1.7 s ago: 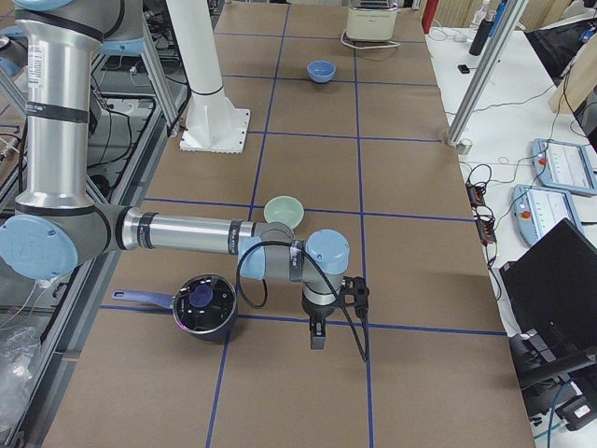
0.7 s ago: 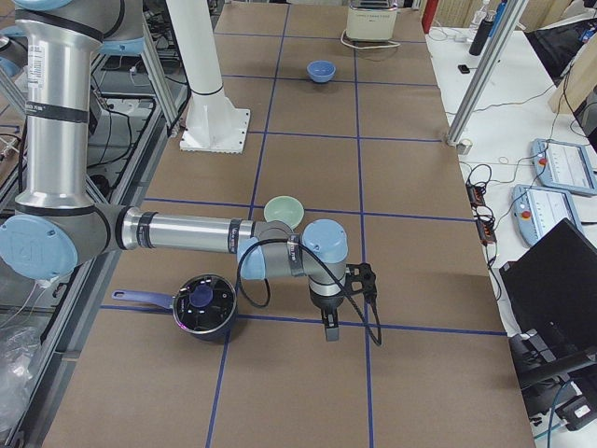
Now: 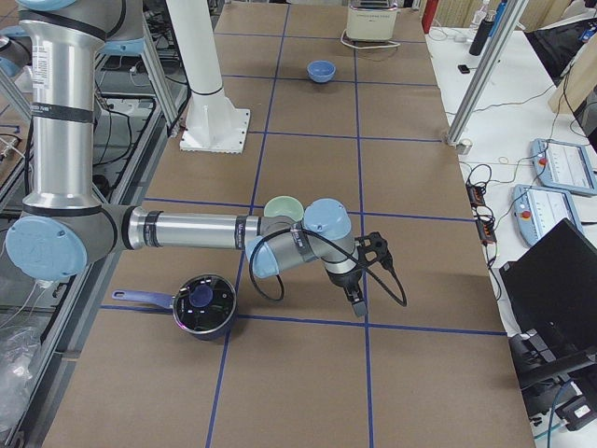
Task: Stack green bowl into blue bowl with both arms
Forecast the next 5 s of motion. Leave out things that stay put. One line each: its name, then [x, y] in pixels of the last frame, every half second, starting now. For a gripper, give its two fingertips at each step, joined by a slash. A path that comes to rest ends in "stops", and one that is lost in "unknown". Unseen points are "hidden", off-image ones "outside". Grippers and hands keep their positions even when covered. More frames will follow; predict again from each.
blue bowl: [321, 71] [321, 71] [321, 71] [321, 71] [321, 71] [322, 72] [325, 77] [329, 83] [326, 101] [320, 124] [319, 126]
robot's left gripper: outside outside [340, 24]/[336, 30] [330, 48]/[326, 55] [326, 60]/[322, 67] [324, 67]/[323, 68] [322, 67]/[322, 67] [330, 78]/[330, 78] [324, 108]/[324, 109] [320, 120]/[319, 120] [320, 120]/[319, 121]
robot's right gripper: [351, 277]/[365, 306] [351, 264]/[366, 291] [350, 251]/[363, 277] stops

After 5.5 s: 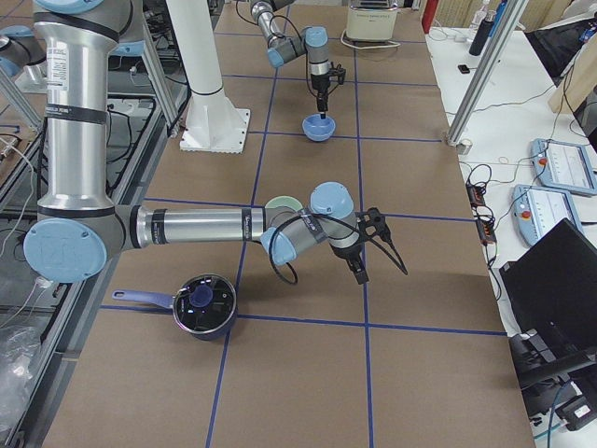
green bowl: [284, 213] [284, 213] [284, 213] [284, 213] [284, 213] [282, 214] [287, 207] [304, 188] [316, 168] [317, 146] [318, 124]
robot's left gripper: [323, 113]/[321, 119] [334, 79]/[330, 88] [351, 31]/[344, 40] outside outside outside outside outside outside stops
robot's right gripper: [349, 252]/[362, 279] [348, 229]/[357, 255] [330, 191]/[334, 216] [305, 199]/[308, 222] [290, 210]/[294, 230] [284, 222]/[286, 233] [284, 231]/[284, 232] [295, 217]/[295, 219] [325, 172]/[325, 173] [324, 123]/[324, 124] [317, 123]/[317, 124]

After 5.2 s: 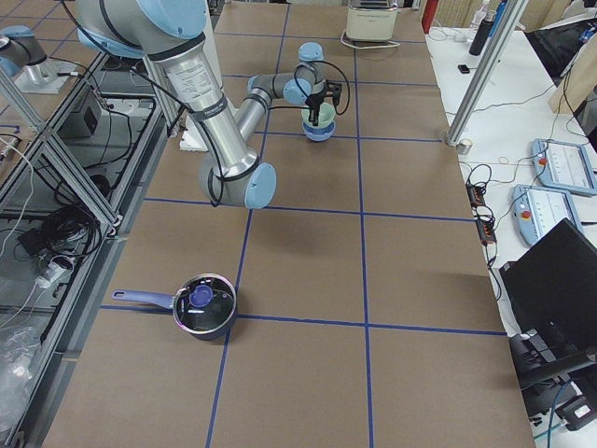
robot's right gripper: [314, 127]/[314, 127] [312, 131]/[312, 131] [315, 131]/[315, 132] [316, 132]/[316, 133] [317, 133]/[317, 134] [316, 134]/[316, 135] [325, 127]/[324, 137] [355, 133]/[357, 151] [376, 171]/[383, 193] [370, 237]/[381, 265] [333, 286]/[339, 319]

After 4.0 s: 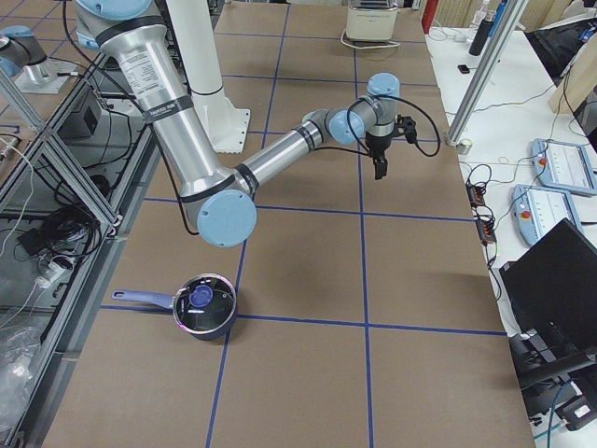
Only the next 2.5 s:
robot's right gripper: [376, 173]/[384, 194] [369, 239]/[380, 267] [332, 286]/[338, 319] [324, 295]/[328, 328] stops

